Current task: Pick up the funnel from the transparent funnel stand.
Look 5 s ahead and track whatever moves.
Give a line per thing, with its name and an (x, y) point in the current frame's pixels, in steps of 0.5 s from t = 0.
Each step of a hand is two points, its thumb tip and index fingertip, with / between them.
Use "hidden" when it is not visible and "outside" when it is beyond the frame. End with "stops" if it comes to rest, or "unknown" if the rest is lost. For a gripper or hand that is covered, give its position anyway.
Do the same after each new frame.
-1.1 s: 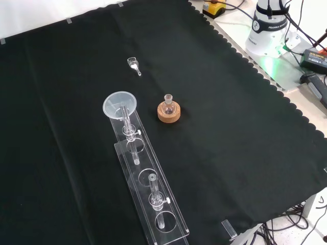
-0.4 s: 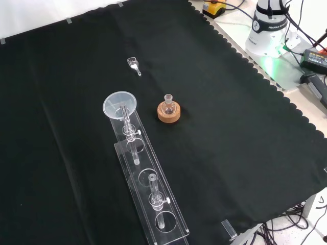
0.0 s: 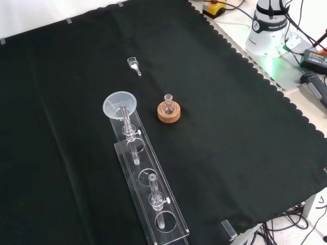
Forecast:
five-fingered robot hand: outside outside (169, 26)/(109, 14) (160, 58)/(99, 46) (153, 77)/(94, 70) (142, 91)/(89, 85) (141, 103)/(91, 99) (141, 110)/(93, 106) (140, 114)/(93, 113) (143, 119)/(95, 113) (144, 124)/(97, 114)

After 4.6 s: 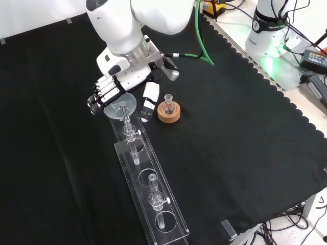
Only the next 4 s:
translucent plastic funnel: (120, 106) (123, 105) (127, 103) (131, 99) (135, 91) (133, 63) (130, 35) (131, 12) (135, 2)
transparent acrylic funnel stand: (149, 181) (151, 180) (152, 179) (151, 175) (150, 172) (148, 169) (146, 167) stops
five-fingered robot hand: (144, 119)/(95, 113) (144, 125)/(98, 114) (144, 126)/(103, 113) (142, 122)/(112, 108) (140, 111)/(118, 98) (132, 75)/(111, 68) (123, 38)/(105, 37) (119, 16)/(101, 18) outside

